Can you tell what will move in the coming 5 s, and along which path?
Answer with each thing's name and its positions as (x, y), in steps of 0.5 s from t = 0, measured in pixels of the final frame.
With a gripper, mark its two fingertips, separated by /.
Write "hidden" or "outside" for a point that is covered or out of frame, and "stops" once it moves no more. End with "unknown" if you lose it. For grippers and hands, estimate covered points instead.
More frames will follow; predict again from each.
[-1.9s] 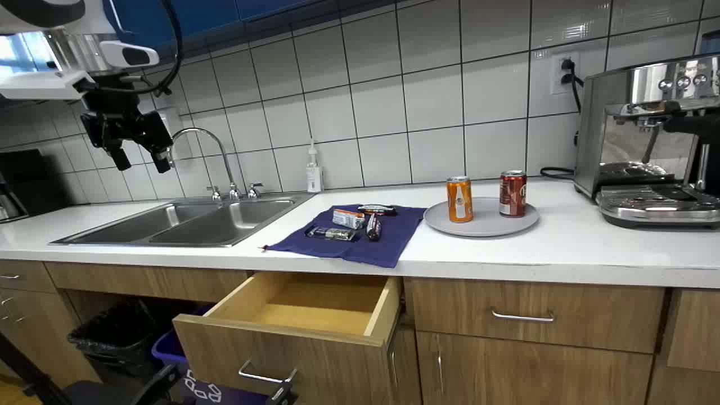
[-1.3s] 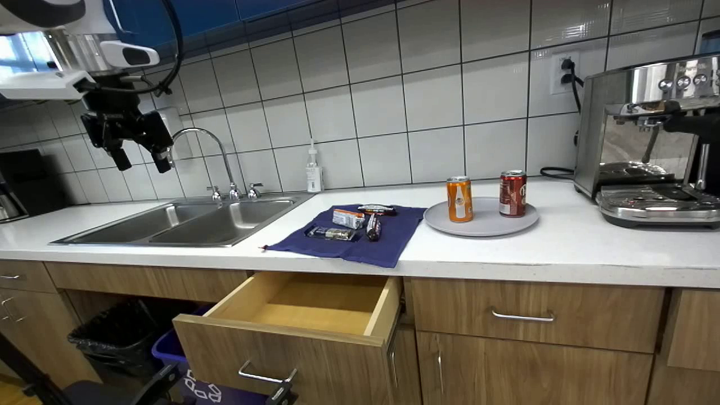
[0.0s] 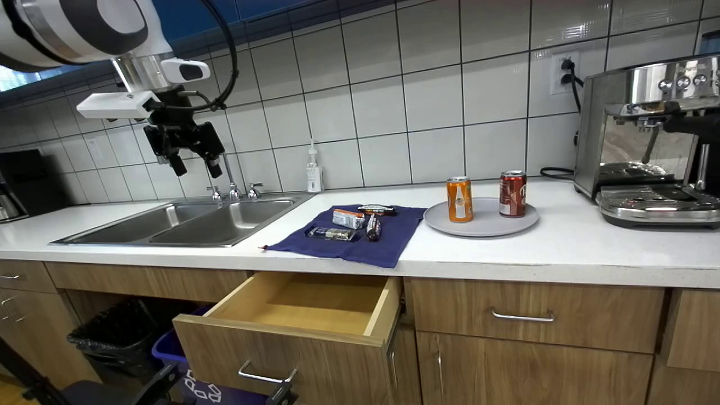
gripper: (218, 174)/(184, 174) (244, 172)/(211, 172) (263, 169)/(231, 170) (280, 168)/(247, 170) (298, 168)/(264, 173) (317, 172)/(284, 177) (325, 174)/(293, 179) (325, 174)/(293, 179) (327, 180)/(295, 185) (336, 183)/(304, 189) (347, 187)/(315, 195)

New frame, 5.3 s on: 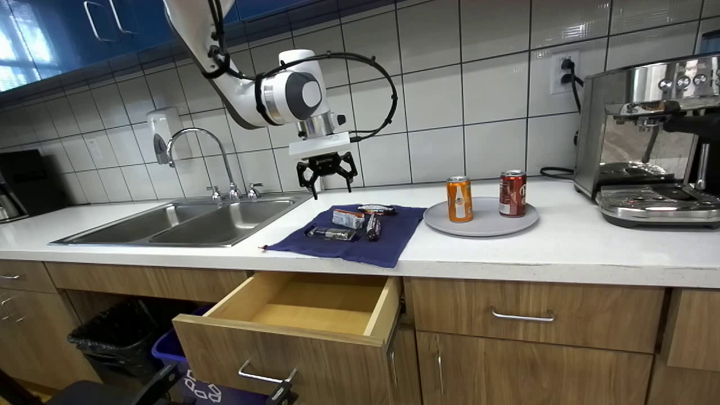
orange and white snack bar: (349, 218) (349, 218) (349, 218) (349, 218) (349, 218) (349, 218) (348, 216) (346, 209) (341, 202) (335, 205) (324, 210)
gripper: (349, 191)/(318, 199) (353, 197)/(323, 205) (356, 205)/(326, 213) (358, 209)/(329, 217) (360, 212)/(331, 219) (354, 217)/(342, 221) (353, 217)/(345, 219) (351, 207)/(342, 210) (346, 202)/(338, 204) (339, 204)/(330, 207) (330, 208)/(321, 211)

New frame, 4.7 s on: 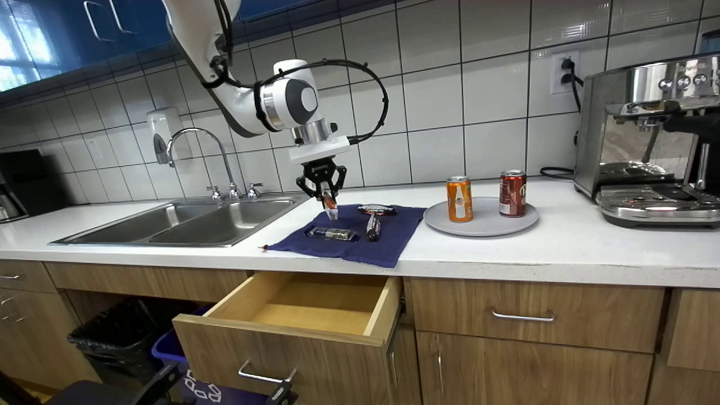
orange and white snack bar: (330, 207) (320, 212) (306, 220) (297, 225) (294, 233) (297, 244) (307, 256) (321, 268) (328, 284) (331, 295) (338, 319)
gripper: (335, 205)/(326, 208) (326, 211)/(317, 214) (312, 218)/(303, 221) (302, 224)/(292, 228) (299, 229)/(289, 233) (302, 242)/(291, 246) (310, 253)/(299, 258) (323, 263)/(312, 269) (328, 279)/(317, 286) (331, 292)/(321, 299) (335, 293)/(319, 303)

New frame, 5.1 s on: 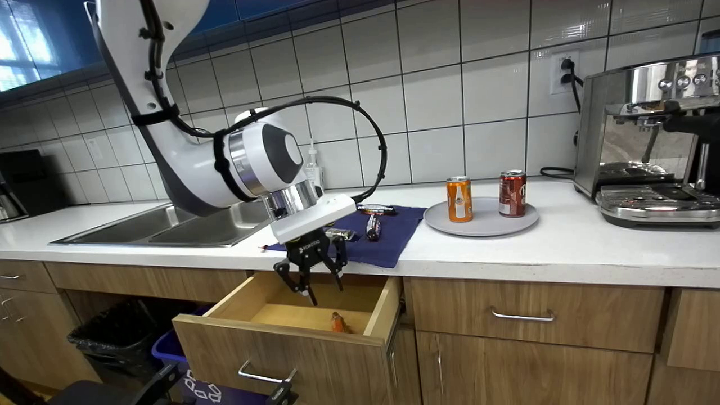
gripper: (338, 290)/(316, 303) (341, 266)/(305, 289) (341, 245)/(305, 267) (349, 227)/(313, 246) (360, 212)/(327, 229) (370, 213)/(337, 226) (380, 217)/(347, 227) (386, 221)/(353, 229) (387, 224)/(357, 230) (382, 227)/(371, 229) (381, 226)/(374, 227)

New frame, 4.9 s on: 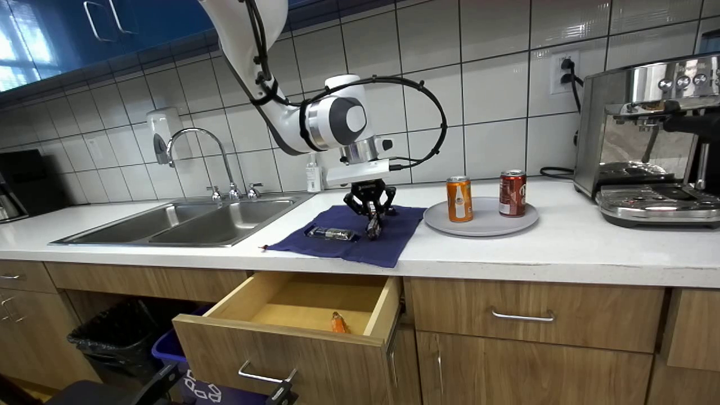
dark brown candy bar: (375, 226) (371, 222) (364, 223) (353, 231) (341, 241) (335, 249) (333, 255) (329, 259) (326, 263) (324, 268) (321, 272)
gripper: (381, 227)/(374, 228) (378, 222)/(372, 223) (373, 223)/(367, 224) (361, 230)/(354, 231) (348, 239)/(341, 240) (341, 246)/(334, 249) (338, 255)/(331, 258) (334, 259)/(327, 262) (325, 264)/(318, 268) (322, 267)/(315, 271) (322, 270)/(315, 274)

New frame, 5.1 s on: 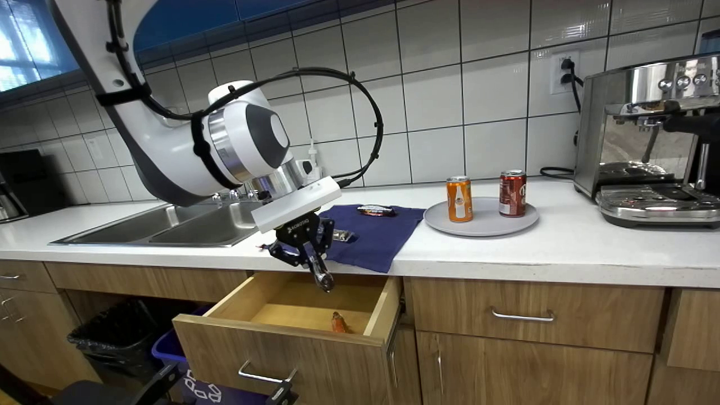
orange and white snack bar: (341, 327) (346, 327) (356, 327) stops
dark brown candy bar: (321, 273) (318, 299) (305, 327) (295, 330) stops
gripper: (322, 270)/(315, 275) (324, 272)/(316, 277) (334, 263)/(305, 280) (339, 251)/(301, 273) (344, 234)/(307, 255) (352, 207)/(319, 226) (359, 197)/(327, 215) (359, 197)/(328, 215) (362, 195)/(331, 213) (367, 192)/(338, 209) (373, 189)/(346, 206)

